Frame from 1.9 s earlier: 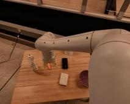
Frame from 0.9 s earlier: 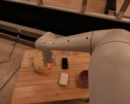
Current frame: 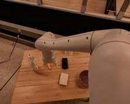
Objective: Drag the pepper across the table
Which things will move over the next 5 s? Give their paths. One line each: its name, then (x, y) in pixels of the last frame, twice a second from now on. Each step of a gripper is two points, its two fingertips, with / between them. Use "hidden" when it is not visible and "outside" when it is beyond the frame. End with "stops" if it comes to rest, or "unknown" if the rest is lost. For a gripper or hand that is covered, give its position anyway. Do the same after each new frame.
orange pepper: (49, 66) (49, 66) (49, 66) (49, 66) (49, 66) (49, 66) (49, 66) (49, 66) (51, 65) (50, 67) (51, 70)
robot's right gripper: (45, 69)/(58, 67) (46, 69)/(58, 67) (48, 68)/(60, 66) (46, 67)/(57, 65) (47, 68)/(57, 64) (46, 68)/(55, 64) (46, 68)/(55, 64) (49, 67)/(52, 66) (50, 67)/(51, 66) (50, 68)/(51, 67) (52, 73)/(53, 73)

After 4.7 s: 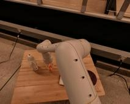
orange pepper: (50, 67) (51, 72) (53, 77) (52, 82) (51, 89) (49, 94) (48, 99) (45, 103) hidden hidden hidden
robot's right gripper: (51, 69)/(52, 69) (52, 75)/(53, 75) (52, 80)/(53, 80) (50, 85)/(51, 85) (49, 92)/(50, 91) (49, 97)/(50, 96) (47, 102)/(48, 101) outside outside outside outside

